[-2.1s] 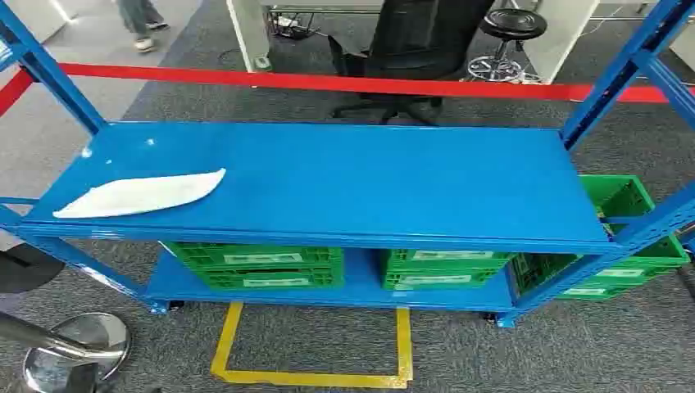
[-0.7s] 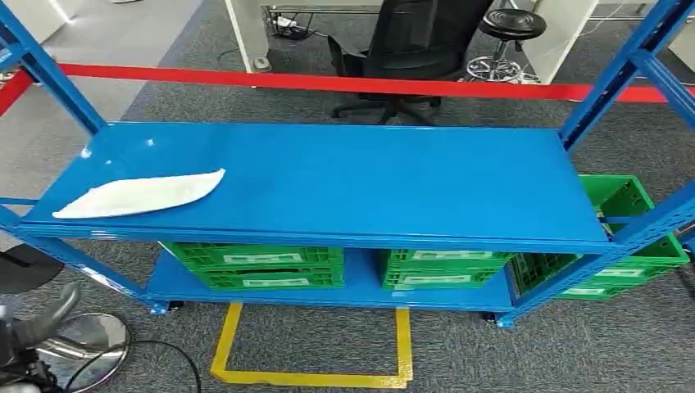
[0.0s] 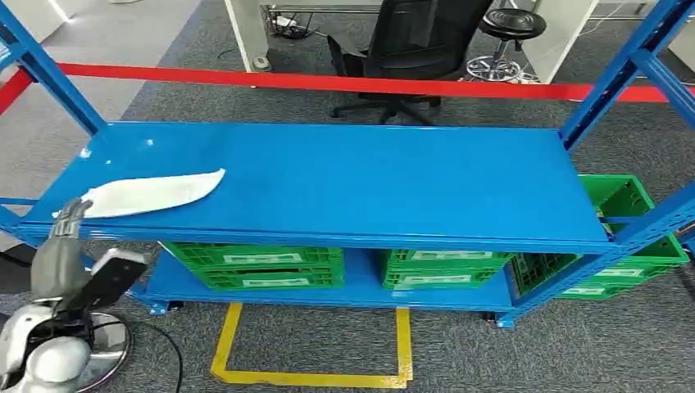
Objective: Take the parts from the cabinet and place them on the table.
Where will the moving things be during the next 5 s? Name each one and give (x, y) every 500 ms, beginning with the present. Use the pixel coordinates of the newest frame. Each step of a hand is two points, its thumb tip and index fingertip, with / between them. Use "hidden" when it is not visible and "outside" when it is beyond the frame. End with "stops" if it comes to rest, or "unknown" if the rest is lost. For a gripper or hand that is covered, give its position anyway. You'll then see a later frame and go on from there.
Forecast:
white curved mirror cover: (144, 194) (144, 194) (144, 194) (144, 194) (144, 194) (147, 193) (161, 190) (196, 195) (221, 205) (192, 211) (176, 211)
left robot hand: (96, 258)/(90, 202) (113, 235)/(105, 178) (116, 225)/(110, 172) (115, 220)/(117, 173) (115, 216)/(119, 175) (127, 211)/(141, 194) (152, 212)/(161, 196) (191, 225)/(194, 209) (217, 249)/(211, 236) (202, 264)/(180, 251) (198, 265)/(166, 252)

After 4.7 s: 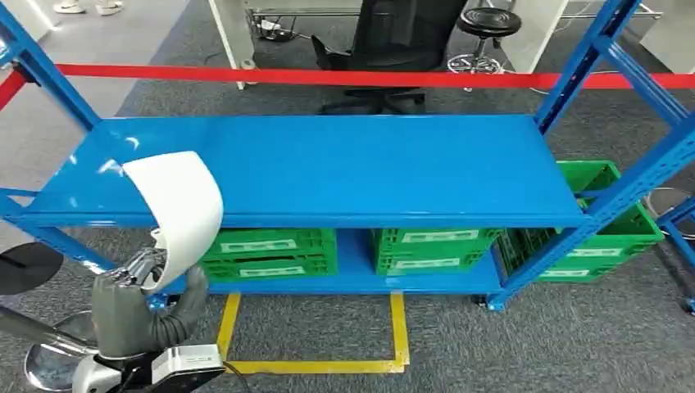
white curved mirror cover: (179, 213) (174, 210) (149, 212) (124, 211) (109, 212) (101, 215) (92, 217) (67, 217) (49, 220) (53, 219) (58, 217)
left robot hand: (195, 268)/(168, 254) (200, 263)/(165, 251) (182, 266)/(146, 252) (164, 265)/(126, 254) (152, 264)/(112, 256) (144, 264)/(103, 258) (136, 264)/(93, 261) (117, 262)/(74, 259) (96, 265)/(52, 264) (101, 264)/(56, 264) (106, 263)/(59, 264)

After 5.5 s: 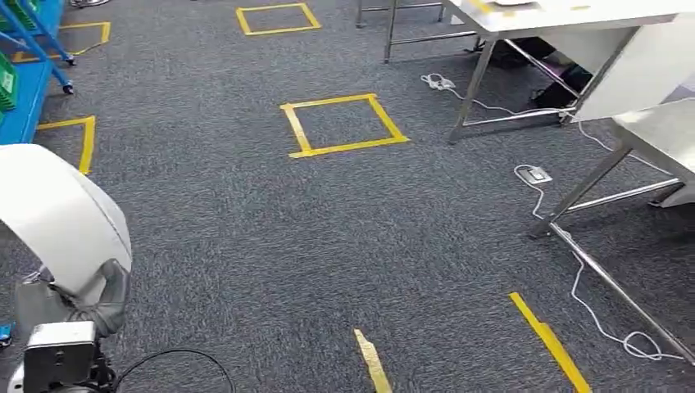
white curved mirror cover: (62, 215) (66, 216) (70, 217) (78, 216) (88, 213) (94, 213) (101, 211) (104, 205) (106, 198) (123, 196) (149, 196)
left robot hand: (112, 263)/(63, 264) (116, 263)/(66, 262) (119, 263)/(69, 263) (129, 262)/(77, 261) (141, 261)/(89, 259) (146, 263)/(94, 260) (152, 262)/(100, 257) (157, 255)/(104, 251) (160, 247)/(108, 243) (170, 242)/(122, 235) (182, 241)/(138, 231)

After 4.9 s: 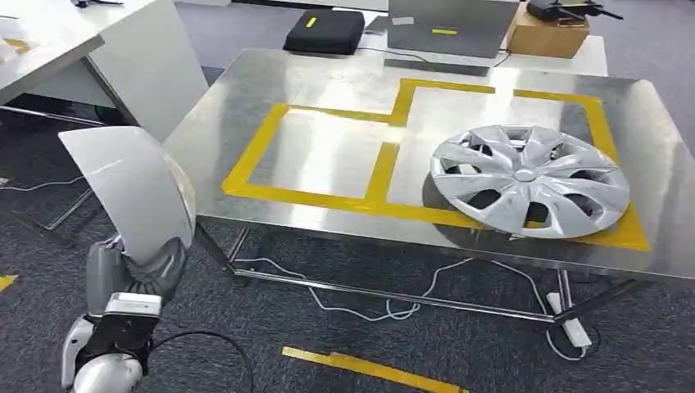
white curved mirror cover: (139, 195) (187, 198) (215, 198) (258, 189) (302, 199) (311, 208) (306, 210) (276, 210) (280, 200) (290, 179) (295, 158)
left robot hand: (176, 240)/(130, 231) (208, 243)/(169, 229) (225, 238)/(200, 222) (255, 221)/(248, 207) (294, 219)/(305, 197) (311, 243)/(303, 196) (319, 273)/(278, 201) (189, 301)/(173, 219) (116, 303)/(106, 234) outside outside

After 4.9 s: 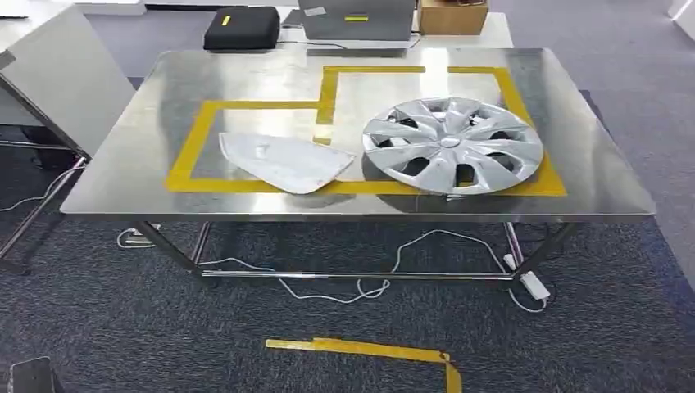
white curved mirror cover: (286, 162) (312, 143) (340, 123) (408, 109) (491, 99) (578, 93) (664, 110) hidden hidden hidden hidden

